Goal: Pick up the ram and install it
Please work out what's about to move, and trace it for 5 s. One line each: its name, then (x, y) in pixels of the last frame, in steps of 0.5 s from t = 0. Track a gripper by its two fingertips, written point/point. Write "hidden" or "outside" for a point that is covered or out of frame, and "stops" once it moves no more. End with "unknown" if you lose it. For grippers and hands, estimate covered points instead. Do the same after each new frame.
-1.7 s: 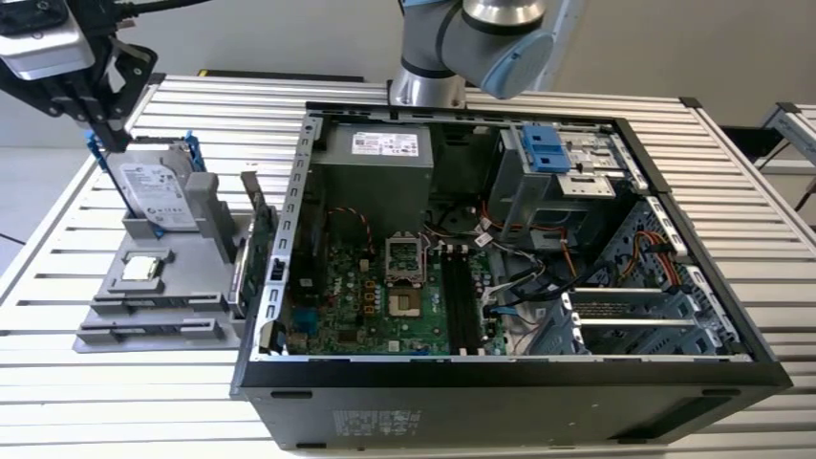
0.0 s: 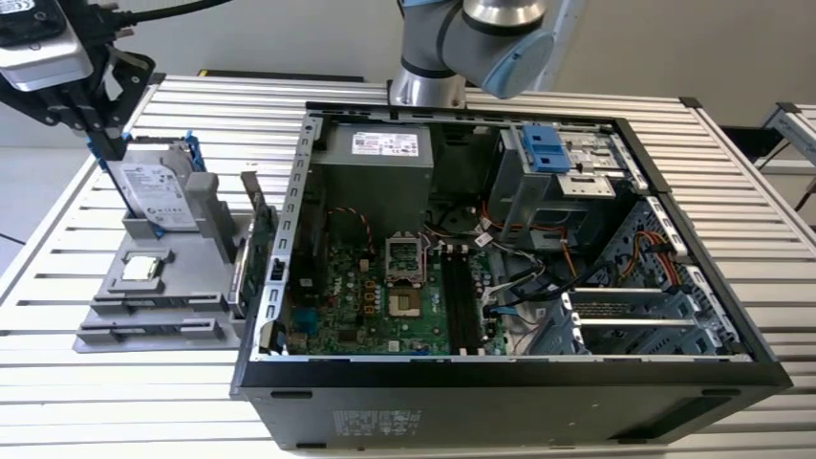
gripper: (118, 154)/(118, 154) (116, 157)/(116, 157) (115, 159)/(115, 159) (114, 162)/(114, 162) (112, 166)/(112, 166) (109, 171)/(109, 171) (107, 175)/(107, 175) (104, 180)/(104, 180) (101, 185)/(101, 185) (99, 189)/(99, 189) (96, 194)/(96, 194)

